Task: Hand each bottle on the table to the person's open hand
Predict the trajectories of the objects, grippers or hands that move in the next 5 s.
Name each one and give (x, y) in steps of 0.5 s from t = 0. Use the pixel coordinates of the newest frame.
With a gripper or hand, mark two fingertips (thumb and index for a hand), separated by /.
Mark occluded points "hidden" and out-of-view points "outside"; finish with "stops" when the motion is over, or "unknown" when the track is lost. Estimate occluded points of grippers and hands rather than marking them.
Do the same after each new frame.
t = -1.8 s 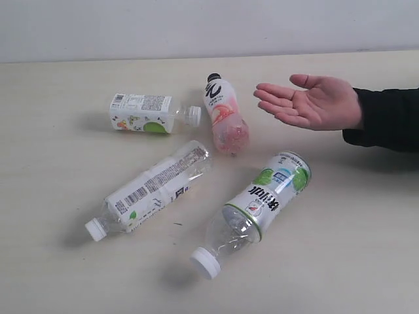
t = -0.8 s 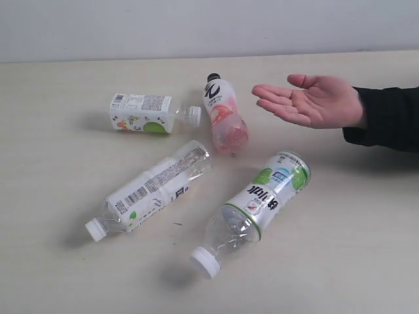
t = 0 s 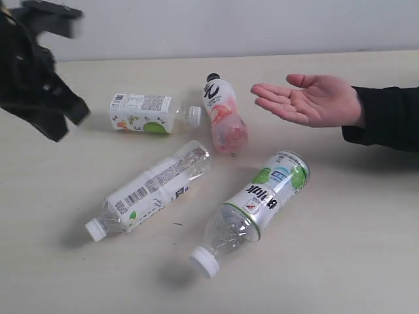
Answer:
clear bottle with white text label: (153, 190) (153, 190) (153, 190) (153, 190) (149, 186) (141, 181) (213, 116) (306, 54) (308, 98) (307, 100) (305, 102)
person's hand: (287, 78)/(253, 86) (285, 79)/(252, 87) (284, 81)/(251, 88) (283, 81)/(251, 87) (283, 84)/(252, 90) (283, 85)/(252, 90) (283, 88)/(252, 96) (283, 92)/(250, 101) (285, 92)/(251, 103) (285, 94)/(250, 105) (284, 95)/(248, 108)
robot's left gripper: (60, 136)/(61, 136) (128, 123)/(159, 171) (147, 151)/(173, 200) (154, 167)/(179, 214) (157, 177)/(173, 208) (146, 172)/(167, 201) (206, 114)/(247, 123) (299, 42)/(356, 25) (307, 107)/(349, 86) (310, 107)/(350, 87) (302, 117)/(342, 97)

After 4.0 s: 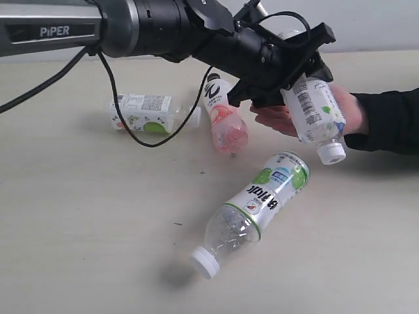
clear bottle with white text label: (308, 98) (307, 100) (305, 102) (304, 104) (312, 96) (367, 59) hidden hidden hidden hidden hidden
person's hand: (285, 92)/(251, 103) (285, 94)/(250, 105) (284, 95)/(248, 108) (283, 97)/(247, 110) (285, 92)/(250, 103) (345, 46)/(325, 55) outside outside (366, 12)/(362, 26) (298, 61)/(277, 68) (279, 75)/(249, 83)
robot's left gripper: (307, 107)/(349, 86) (310, 107)/(350, 87) (302, 117)/(342, 97) (297, 120)/(349, 96) (287, 97)/(340, 71) (275, 74)/(305, 62) (254, 108)/(255, 108) (190, 135)/(190, 135) (189, 155)/(189, 155) (194, 155)/(202, 165) (234, 159)/(272, 208)

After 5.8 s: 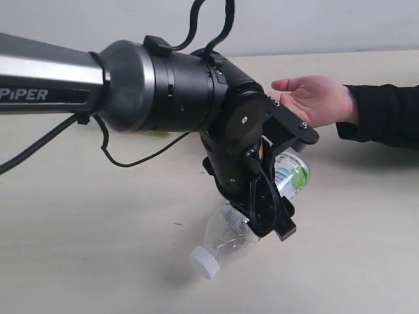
large bottle with lime label: (254, 210) (250, 207) (250, 209) (259, 191) (299, 137) (308, 58) (306, 54) (298, 78) (301, 102) (303, 107) (302, 111)
person's hand: (272, 84)/(247, 90) (272, 86)/(250, 90) (272, 88)/(249, 92) (272, 90)/(249, 95) (274, 91)/(249, 97) (272, 92)/(250, 97) (272, 93)/(249, 97) (274, 93)/(249, 102) (278, 100)/(251, 115) (278, 102)/(250, 117) (278, 104)/(249, 119)
robot's left gripper: (244, 191)/(276, 239) (241, 198)/(272, 246) (234, 208)/(263, 255) (231, 209)/(258, 253) (269, 155)/(317, 193) (308, 83)/(373, 61) (310, 87)/(362, 56) (301, 112)/(345, 87) (305, 139)/(352, 115) (303, 144)/(352, 123) (298, 146)/(358, 123)

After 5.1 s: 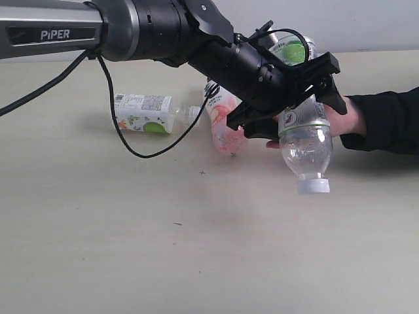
large bottle with lime label: (301, 111) (312, 101) (311, 69) (303, 91) (303, 94) (311, 92) (317, 90) hidden hidden hidden hidden
person's hand: (278, 104)/(249, 119) (279, 102)/(251, 113) (279, 99)/(254, 102) (280, 100)/(250, 109) (280, 101)/(247, 113) (284, 92)/(253, 104) (287, 85)/(257, 97) outside outside outside outside
robot's left gripper: (298, 146)/(358, 123) (319, 133)/(363, 112) (311, 98)/(353, 73) (305, 118)/(344, 96) (300, 128)/(351, 103) (301, 130)/(353, 106) (279, 104)/(331, 94) (152, 106)/(153, 106) (90, 86)/(90, 86) (138, 91)/(138, 91) (149, 80)/(143, 109)

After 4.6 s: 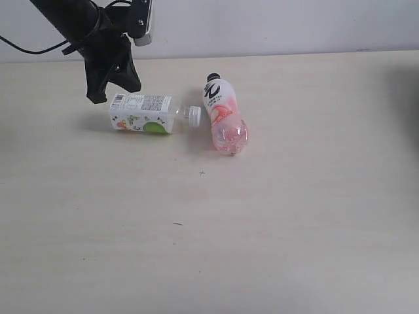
square bottle with colorful label: (151, 114) (151, 114) (151, 114) (151, 114) (150, 116) (138, 100) (157, 87) (219, 86) (287, 109) (307, 120) (307, 112)
person's hand: outside outside (375, 94)/(356, 114) (305, 110)/(277, 123) (276, 119)/(245, 128) (276, 120)/(244, 130) (276, 117)/(242, 130) (277, 114)/(242, 128) (282, 116)/(248, 130) (286, 117)/(254, 131) (286, 113)/(255, 126)
robot's left gripper: (141, 92)/(141, 93) (151, 73)/(143, 116) (150, 72)/(141, 118) (150, 93)/(141, 136) (147, 108)/(142, 134) (132, 99)/(129, 125) (119, 78)/(140, 100) (210, 100)/(256, 111) (280, 111)/(335, 96) (304, 153)/(353, 137) (302, 137)/(350, 120)

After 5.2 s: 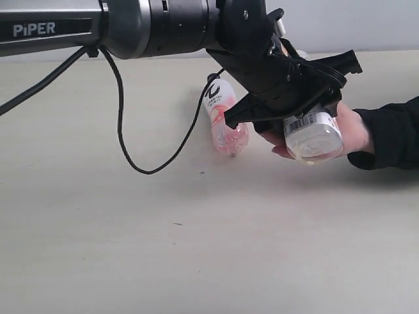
square bottle with colorful label: (306, 110) (304, 114) (315, 108) hidden hidden hidden hidden hidden hidden hidden hidden
person's hand: (287, 110)/(255, 123) (285, 111)/(250, 126) (304, 86)/(280, 93) outside outside outside outside outside (289, 129)/(261, 141) stops
robot's left gripper: (301, 136)/(348, 120) (293, 140)/(360, 122) (269, 109)/(340, 94) (241, 77)/(277, 78) (233, 102)/(233, 102) (175, 50)/(176, 50) (175, 48)/(175, 48) (172, 69)/(173, 69) (208, 57)/(209, 57) (219, 87)/(264, 80) (213, 96)/(260, 92)

